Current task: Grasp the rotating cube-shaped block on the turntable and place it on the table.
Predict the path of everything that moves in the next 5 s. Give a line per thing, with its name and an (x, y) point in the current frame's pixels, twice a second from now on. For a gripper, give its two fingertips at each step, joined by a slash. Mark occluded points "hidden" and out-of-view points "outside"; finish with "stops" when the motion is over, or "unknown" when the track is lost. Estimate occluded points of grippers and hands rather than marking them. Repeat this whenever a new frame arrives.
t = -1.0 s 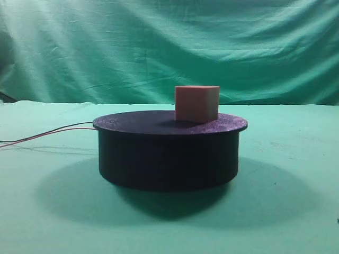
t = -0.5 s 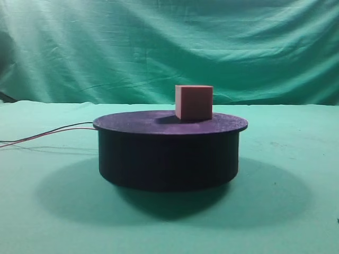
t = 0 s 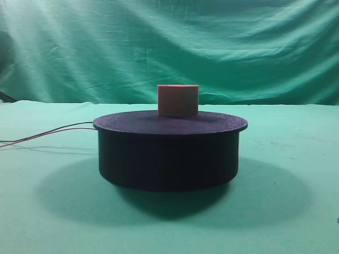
pink cube block: (178, 101) (162, 101) (148, 102) (142, 103) (152, 105) (168, 99) (210, 72) (298, 97) (308, 151) stops
black robot gripper: outside outside outside (237, 20)/(257, 34) (151, 55)/(221, 85) (146, 93)/(199, 101) (199, 81)/(229, 83) (279, 88)/(316, 90) (272, 105)/(327, 112) outside outside

